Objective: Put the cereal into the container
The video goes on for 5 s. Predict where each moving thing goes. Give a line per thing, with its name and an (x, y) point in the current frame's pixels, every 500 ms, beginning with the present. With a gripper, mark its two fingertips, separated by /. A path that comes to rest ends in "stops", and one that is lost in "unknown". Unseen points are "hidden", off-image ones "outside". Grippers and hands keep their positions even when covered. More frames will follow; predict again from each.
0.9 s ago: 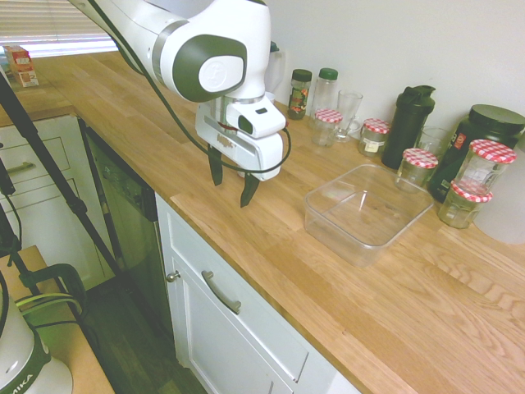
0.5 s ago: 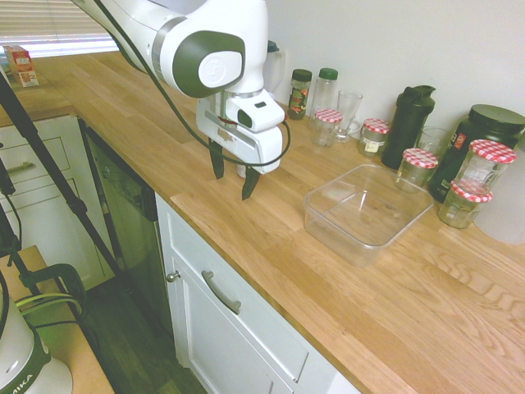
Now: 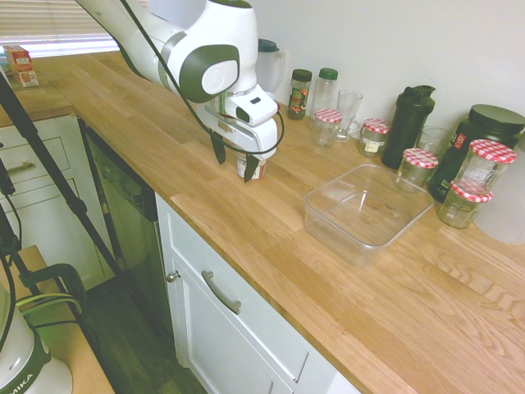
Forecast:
small cereal cup: (251, 163) (252, 162) (253, 159) (257, 158) (259, 158) (297, 168) (334, 177) (364, 192) (363, 215) stops
gripper: (247, 178)/(223, 162) (259, 170)/(234, 157) (264, 170)/(239, 158) (270, 164)/(244, 153) (270, 162)/(249, 154) (295, 142)/(273, 132) (360, 162)/(333, 148) (379, 200)/(353, 182) (376, 227)/(352, 209) (372, 228)/(347, 211) (381, 229)/(349, 208)

